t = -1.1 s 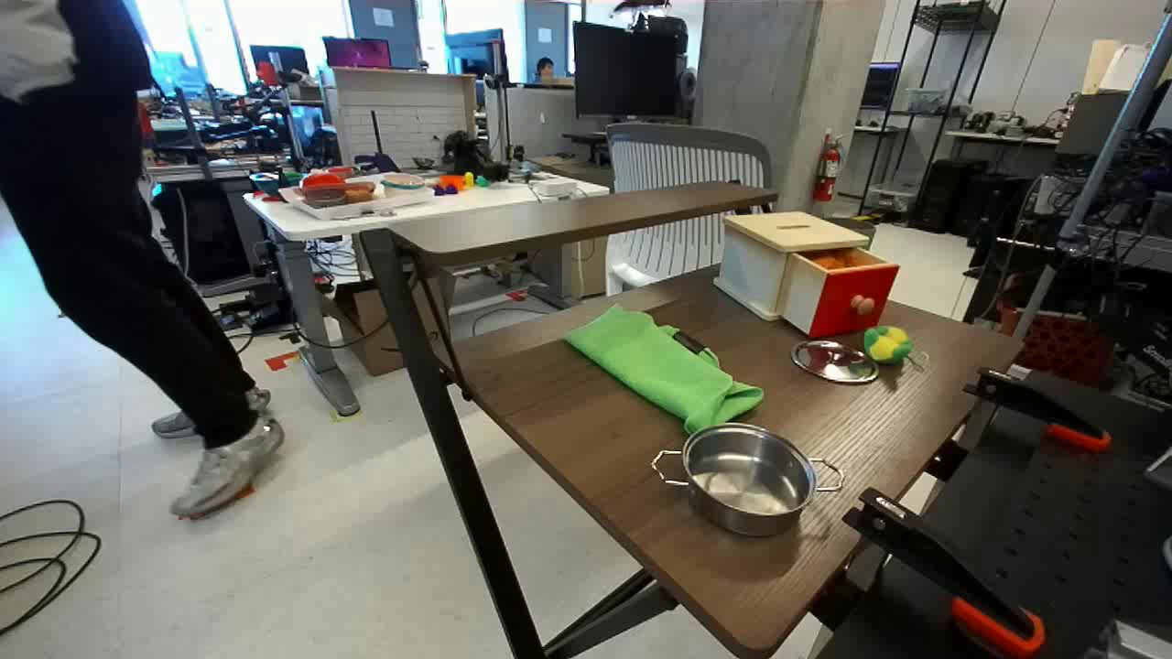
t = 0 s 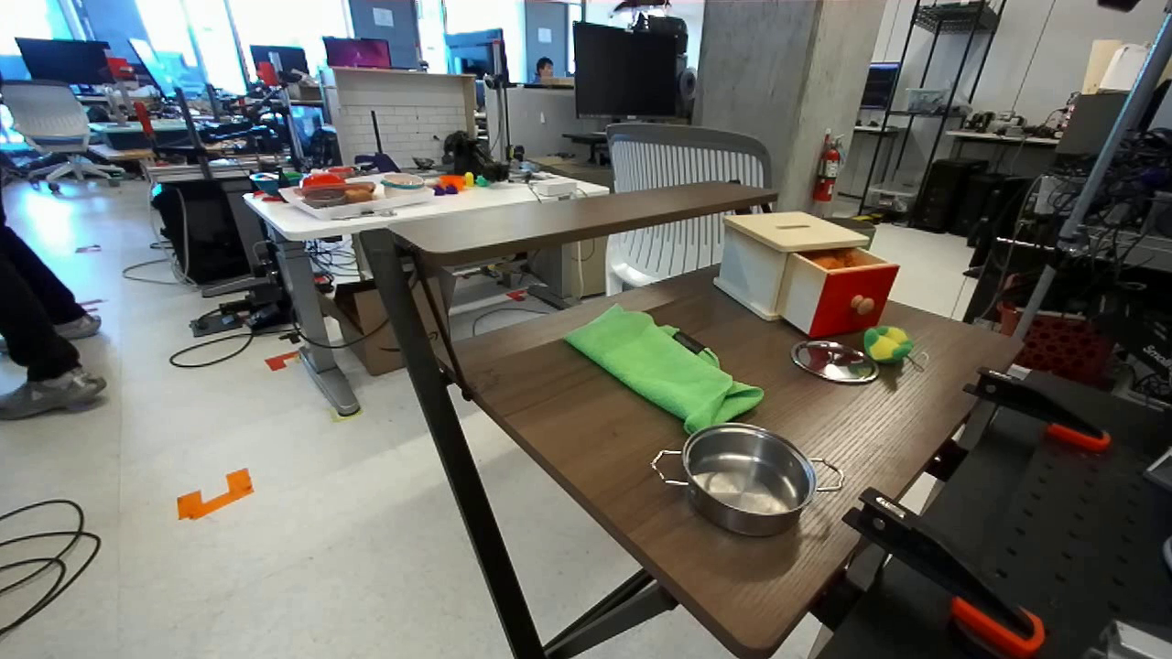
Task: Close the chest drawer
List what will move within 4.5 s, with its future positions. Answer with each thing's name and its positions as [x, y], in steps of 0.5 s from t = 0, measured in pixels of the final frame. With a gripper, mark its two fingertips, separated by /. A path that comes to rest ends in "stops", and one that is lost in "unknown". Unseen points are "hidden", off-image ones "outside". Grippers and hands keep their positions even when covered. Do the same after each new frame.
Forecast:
wooden drawer with red front: [830, 286] [830, 286] [830, 286] [830, 286] [828, 285] [818, 280] [796, 269] stops
gripper: [1115, 7]/outside [991, 112]/[940, 92] [966, 208]/[911, 208] [953, 259]/[899, 267] [915, 273]/[864, 283] [890, 271]/[839, 281] [858, 258]/[809, 268] [858, 261]/[809, 271] [896, 243]/[853, 257] unknown

